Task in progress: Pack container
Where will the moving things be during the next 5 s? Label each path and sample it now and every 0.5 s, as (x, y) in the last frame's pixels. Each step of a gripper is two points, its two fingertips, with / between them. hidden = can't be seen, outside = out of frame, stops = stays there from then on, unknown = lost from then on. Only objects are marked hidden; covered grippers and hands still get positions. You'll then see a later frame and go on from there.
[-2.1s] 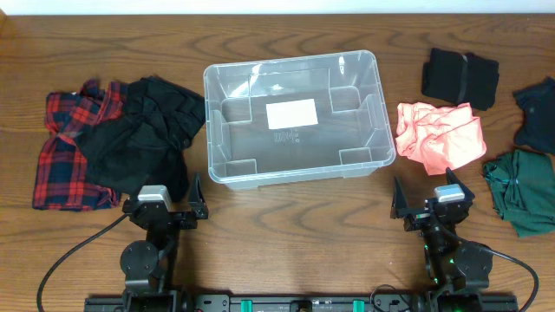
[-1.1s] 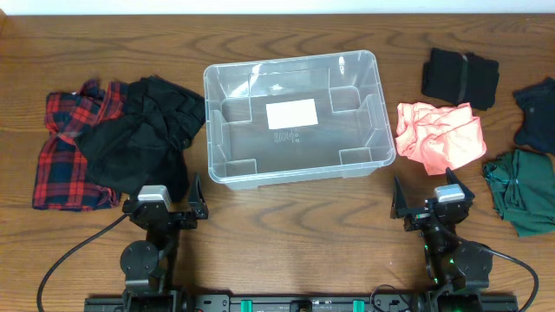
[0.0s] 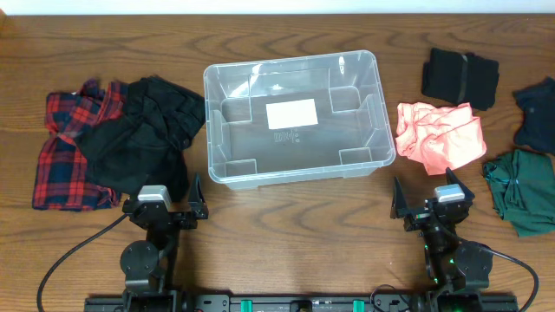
pink garment: (441, 137) (441, 137) (441, 137) (441, 137) (441, 137) (441, 137) (441, 137) (441, 137) (441, 138) (441, 140) (449, 88)
robot's right gripper: (396, 177)/(444, 170) (394, 177)/(441, 170) (397, 157)/(442, 150) (432, 102)/(476, 112) (470, 147)/(495, 180) (458, 154)/(477, 182) (456, 162)/(470, 182) (453, 148)/(468, 167) (447, 155)/(447, 155) (459, 140)/(459, 140) (473, 85)/(473, 85)

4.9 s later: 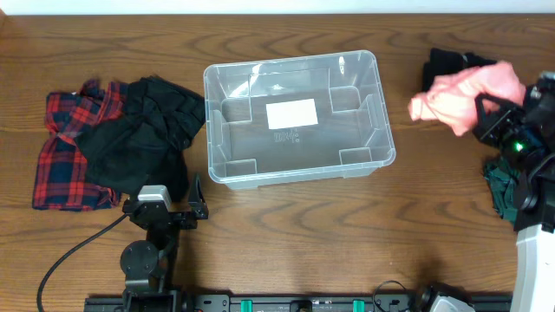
pink garment: (468, 95) (373, 59) (280, 61) (260, 81) (244, 102) (254, 117) (269, 129) (272, 132) (272, 132) (272, 132) (265, 133)
robot's right gripper: (480, 95)/(480, 95) (386, 54)/(386, 54) (274, 60)/(274, 60) (263, 79)/(263, 79) (241, 100)/(241, 100) (242, 114)/(265, 91) (288, 120)/(306, 116) (293, 113)/(328, 99) (318, 111)/(337, 105) (318, 125)/(335, 120) (299, 137)/(318, 130)

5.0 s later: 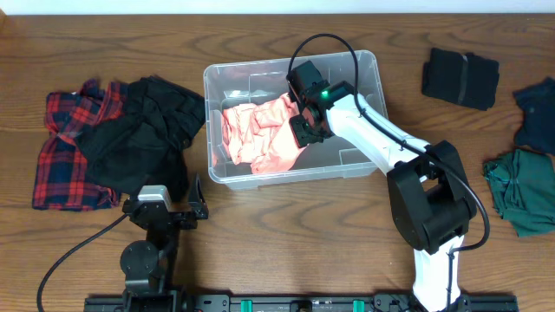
green folded garment: (524, 191) (524, 191) (524, 191) (524, 191) (524, 191) (524, 191) (524, 191) (524, 193) (516, 183) (493, 153) (451, 119)
robot's right gripper: (299, 137)/(318, 130) (297, 104)/(337, 94) (446, 86)/(492, 108) (531, 119)/outside outside (544, 199)/outside (540, 201)/outside (535, 204)/(552, 231) (536, 212)/(536, 212) (484, 165)/(484, 165) (479, 82)/(479, 82)

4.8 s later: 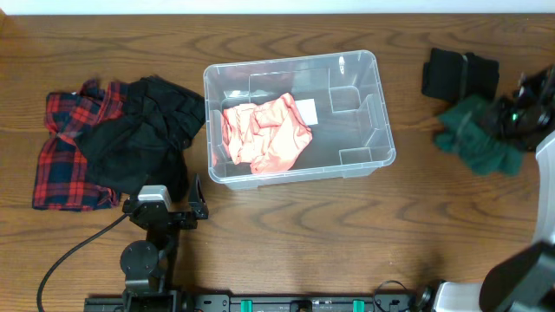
green folded garment: (480, 136) (409, 93) (346, 65) (322, 90) (317, 95) (315, 99) (316, 99) (320, 100) stops
robot's right gripper: (485, 116)/(485, 116) (445, 48)/(445, 48) (346, 54)/(346, 54) (320, 78)/(320, 78) (314, 84)/(341, 74) (319, 74)/(319, 74) (312, 91)/(312, 91) (323, 97)/(323, 97) (320, 76)/(348, 68) (459, 57)/(499, 67) (480, 81)/(510, 94)

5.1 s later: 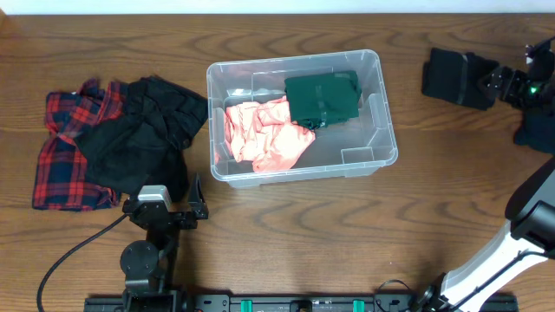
black folded garment with tape band: (460, 79) (460, 79) (459, 75) (454, 76) (393, 83) (331, 90) (282, 121) (264, 140) (266, 145) stops
robot's right gripper: (482, 82)/(513, 93) (478, 91)/(505, 99) (476, 86)/(481, 88) (479, 84)/(479, 85) (456, 56)/(456, 56) (359, 89)/(359, 88) (296, 119)/(296, 119) (272, 140)/(281, 139) (279, 154)/(301, 150) (299, 139)/(321, 130) (449, 89)/(485, 103)

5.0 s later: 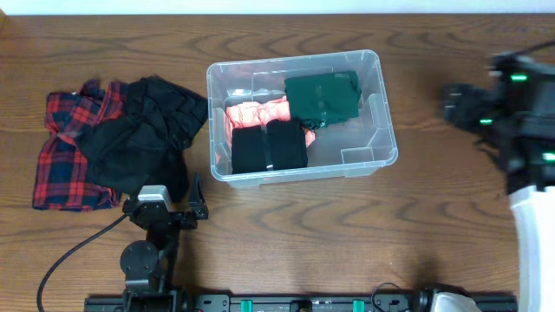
navy garment: hidden (539, 116) (539, 116) (539, 116) (536, 112) (528, 106) (515, 63) (429, 68) (363, 98) (343, 129) (334, 138)
robot's right gripper: (449, 89)/(485, 103) (545, 105)/outside outside outside (553, 128)/outside (534, 128)/(534, 128) (538, 70)/(538, 70) (439, 75)/(440, 75) (356, 108)/(356, 108) (346, 126)/(350, 128) (334, 115)/(355, 118)

